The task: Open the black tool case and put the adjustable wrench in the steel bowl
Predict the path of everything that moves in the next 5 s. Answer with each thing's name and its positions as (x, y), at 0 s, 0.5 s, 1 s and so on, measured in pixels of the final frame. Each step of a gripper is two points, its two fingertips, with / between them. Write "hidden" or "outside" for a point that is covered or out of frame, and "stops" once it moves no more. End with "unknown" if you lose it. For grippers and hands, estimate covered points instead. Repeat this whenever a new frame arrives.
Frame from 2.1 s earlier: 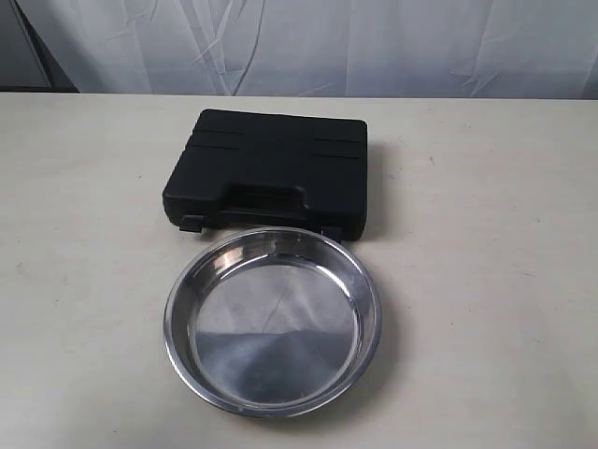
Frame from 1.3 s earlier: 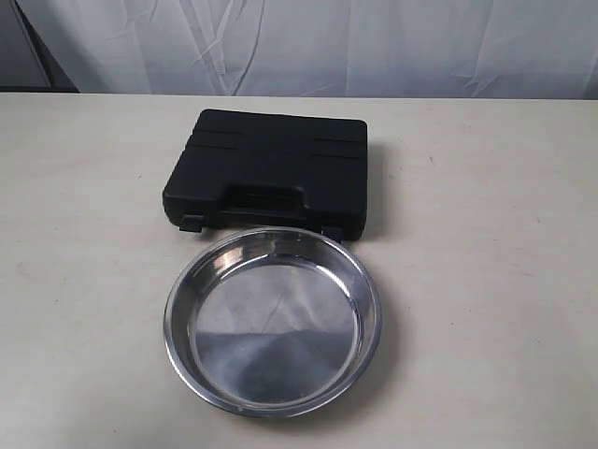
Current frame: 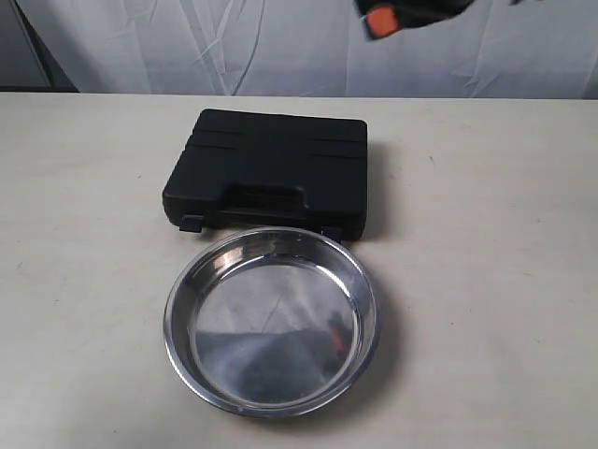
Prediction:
black tool case: (268, 173) (268, 173) (268, 173) (268, 173) (268, 173) (269, 173) (275, 171) (300, 155) (349, 139) (394, 140) (404, 141)
steel bowl: (273, 321) (273, 321) (273, 321) (273, 321) (273, 323) (274, 326) (273, 329) (268, 337) stops
black-handled adjustable wrench: hidden hidden hidden hidden hidden hidden hidden (309, 190) (337, 185) (359, 179) (359, 179)
robot's right gripper: (354, 38)/(355, 38) (259, 159)/(260, 158) (230, 216)/(250, 199) (245, 220)/(263, 202) (244, 231)/(266, 209) (247, 227)/(260, 213) (238, 193)/(251, 180) (276, 85)/(285, 74) (352, 40)/(360, 32) (420, 21)/(429, 14) (437, 45)/(476, 21)

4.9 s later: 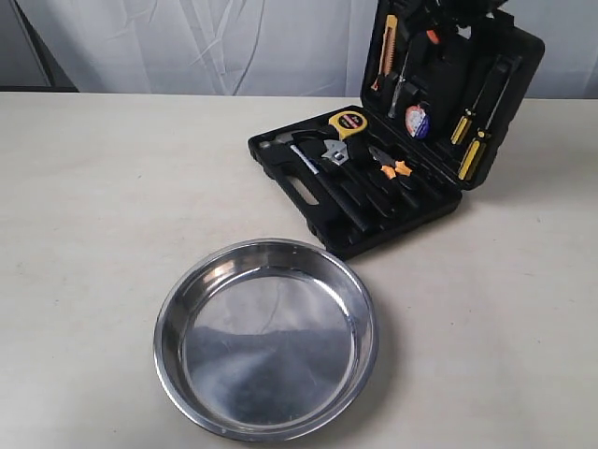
black tool case: (402, 140) (414, 146) (406, 161) (406, 161) (406, 161) (406, 161) (406, 161) (406, 160) (406, 159) (405, 159) (400, 156)
robot's right gripper: (431, 36)/(460, 18) (481, 26)/(527, 2) (377, 69)/(377, 69) (344, 146)/(345, 146) (423, 189)/(424, 188) (370, 107)/(370, 107) (334, 154)/(360, 146) (338, 175)/(365, 166) (343, 179)/(357, 175) (343, 172)/(357, 166) (335, 158)/(350, 154)

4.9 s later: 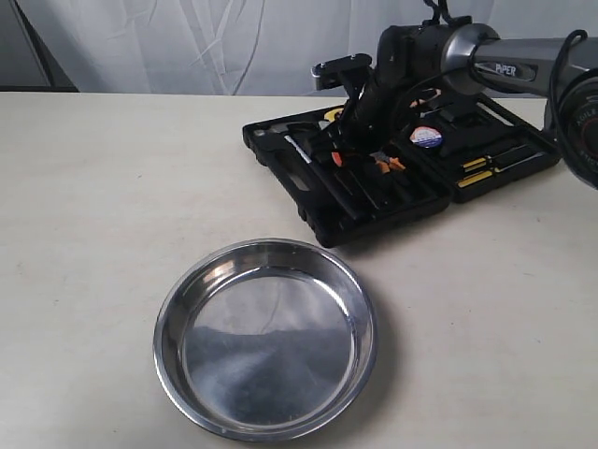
black-handled adjustable wrench: (353, 169) (337, 208) (321, 247) (306, 285) (283, 314) (273, 326) (269, 332) (270, 336) (272, 340) stops
robot's right gripper: (336, 161)/(350, 156) (337, 157)/(352, 152) (307, 168)/(324, 161) (273, 284)/(290, 271) (257, 309)/(275, 295) (234, 335)/(250, 317) (233, 344)/(257, 317) (424, 140)/(428, 139) (517, 125)/(520, 126) (522, 143)/(550, 153) (550, 131)/(579, 141)

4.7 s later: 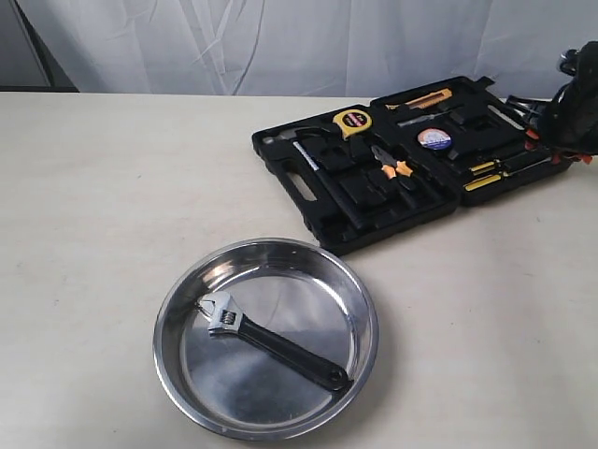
robot's right gripper: (534, 144)/(561, 156) (563, 135)/(591, 142) (564, 150)/(576, 155) (561, 159)/(573, 163) (560, 160)/(568, 162) (526, 127)/(526, 127) (572, 56)/(573, 56) outside outside outside outside

